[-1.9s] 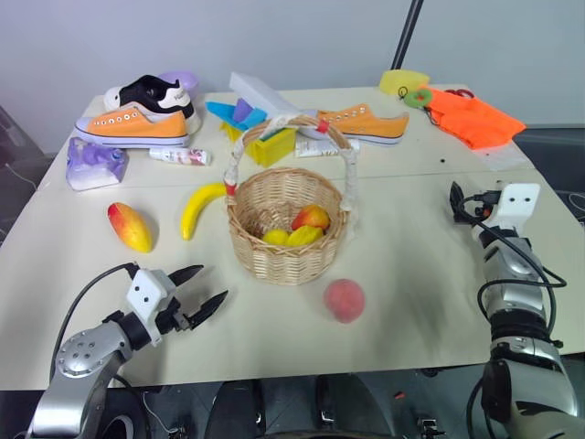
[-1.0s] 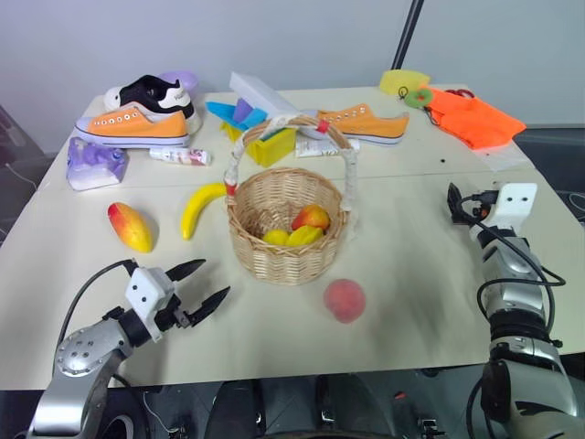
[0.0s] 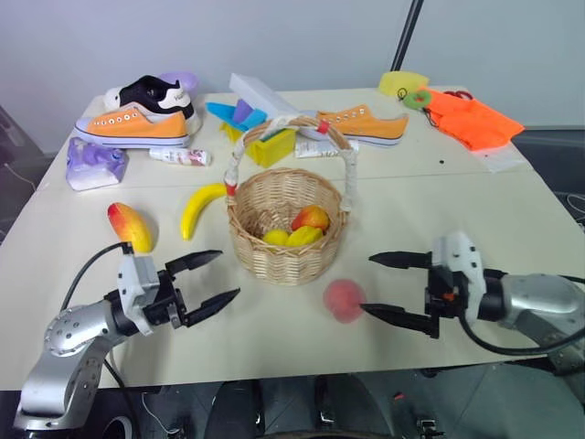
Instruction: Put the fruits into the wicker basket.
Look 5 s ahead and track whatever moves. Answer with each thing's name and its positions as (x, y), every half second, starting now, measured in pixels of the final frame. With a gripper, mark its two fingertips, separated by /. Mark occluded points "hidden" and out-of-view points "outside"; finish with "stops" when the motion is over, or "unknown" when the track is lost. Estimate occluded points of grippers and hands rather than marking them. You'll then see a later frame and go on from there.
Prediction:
pink peach: (345, 300) (345, 300) (346, 298) (316, 267) (287, 236) (268, 212) (320, 191) (317, 186) (312, 198) (318, 196) (318, 196)
wicker basket: (289, 215) (289, 215) (289, 215) (289, 215) (289, 215) (297, 216) (326, 199) (319, 195) stops
yellow lemon: (276, 241) (276, 241) (276, 241) (275, 241) (274, 241) (277, 242) (300, 217) (286, 202) (282, 201) (287, 200) (287, 200)
yellow starfruit: (304, 239) (304, 239) (304, 239) (304, 239) (303, 239) (308, 243) (323, 232) (311, 220) (312, 220) stops
red-orange pear: (312, 219) (312, 219) (312, 219) (312, 219) (312, 219) (316, 219) (340, 217) (339, 215) (337, 210) (342, 212) (342, 212)
left gripper: (223, 252)/(240, 289) (236, 273)/(250, 315) (236, 275)/(250, 316) (224, 258)/(243, 294) (213, 240)/(235, 271) (192, 222)/(219, 246) (172, 205)/(205, 221) (172, 207)/(205, 221) (179, 211)/(211, 226) (157, 189)/(197, 195) (186, 190)/(224, 199)
right gripper: (359, 305)/(368, 259) (341, 312)/(345, 264) (333, 322)/(335, 277) (311, 284)/(318, 239) (290, 246)/(301, 201) (288, 222)/(302, 176) (322, 224)/(341, 175) (316, 233)/(331, 180) (316, 241)/(330, 191) (348, 269)/(367, 225) (341, 253)/(363, 211)

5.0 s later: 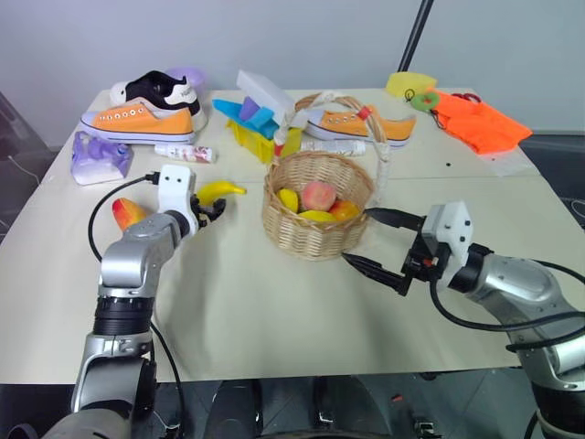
yellow banana: (207, 198) (209, 198) (209, 198) (213, 198) (198, 184) (263, 163) (309, 158) (317, 193) (314, 198) stops
left gripper: (186, 190)/(224, 199) (185, 192)/(219, 199) (187, 198)/(218, 206) (194, 203)/(212, 209) (178, 193)/(197, 197) (238, 173)/(257, 179) (284, 155)/(305, 166) (268, 159)/(301, 177) (162, 192)/(199, 204) (125, 203)/(164, 203) (102, 212)/(144, 205)
right gripper: (341, 253)/(363, 211) (334, 245)/(357, 202) (329, 242)/(352, 199) (329, 244)/(352, 201) (329, 243)/(351, 200) (336, 236)/(361, 197) (341, 234)/(368, 197) (337, 230)/(365, 191) (332, 236)/(356, 195) (321, 241)/(342, 198) (318, 249)/(336, 205)

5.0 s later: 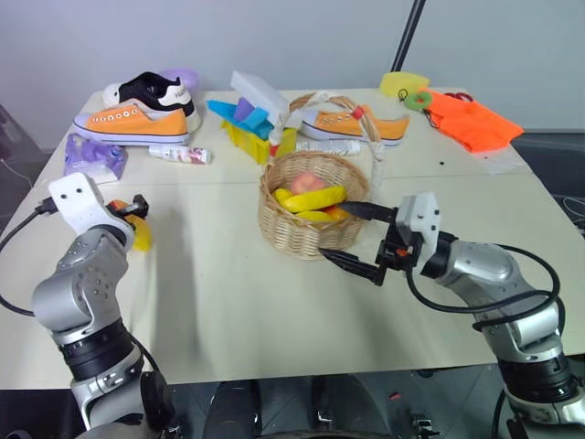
pink peach: (310, 187) (310, 187) (310, 187) (312, 187) (314, 187) (312, 187) (307, 187) (306, 188) (303, 188) (425, 166) (501, 183)
yellow banana: (314, 198) (314, 198) (315, 198) (318, 198) (320, 198) (318, 198) (312, 198) (312, 199) (314, 201) (432, 185) (499, 202)
red-yellow mango: (130, 225) (133, 223) (148, 211) (199, 171) (290, 158) (300, 172) (292, 177) (292, 178) (291, 183) (415, 154) (485, 166)
wicker basket: (317, 192) (317, 192) (318, 192) (321, 192) (322, 192) (320, 192) (315, 192) (315, 193) (315, 196) (441, 176) (501, 192)
yellow lemon: (285, 199) (285, 199) (286, 199) (288, 199) (289, 199) hidden hidden hidden hidden (423, 175) hidden
yellow starfruit: (316, 219) (316, 219) (316, 219) (316, 219) (316, 219) (316, 219) (313, 219) (314, 220) (318, 222) (429, 203) hidden
red-orange pear: (339, 213) (339, 213) (340, 213) (342, 213) (344, 213) (342, 213) (337, 213) (338, 213) (342, 211) (458, 201) (520, 217)
left gripper: (102, 212)/(144, 205) (113, 220)/(152, 214) (134, 212)/(165, 213) (186, 163)/(219, 171) (278, 149)/(309, 163) (279, 149)/(312, 171) (210, 190)/(237, 221) (203, 220)/(227, 255) (207, 221)/(232, 256) (249, 200)/(268, 240) (270, 199)/(283, 241)
right gripper: (318, 249)/(336, 205) (320, 247)/(341, 206) (321, 243)/(343, 202) (324, 226)/(348, 186) (326, 219)/(352, 181) (344, 224)/(376, 192) (365, 209)/(409, 187) (342, 184)/(381, 168) (358, 168)/(368, 165) (497, 158)/(508, 159) (560, 197)/(572, 192)

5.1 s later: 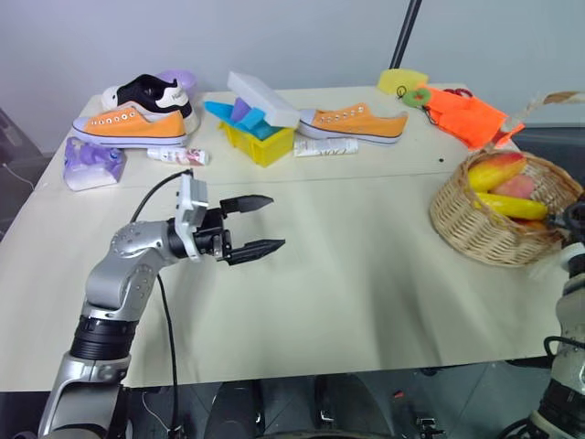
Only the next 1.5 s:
pink peach: (514, 188) (512, 199) stops
yellow banana: (510, 207) (505, 219) stops
red-yellow mango: (496, 171) (502, 191) stops
wicker basket: (510, 197) (505, 206) stops
left gripper: (273, 200)/(285, 241) (272, 209)/(283, 249) (257, 202)/(274, 238) (197, 192)/(230, 209)
right gripper: (569, 207)/(581, 201) (547, 187)/(583, 197) (511, 226)/(541, 226) (334, 250)/(365, 219)

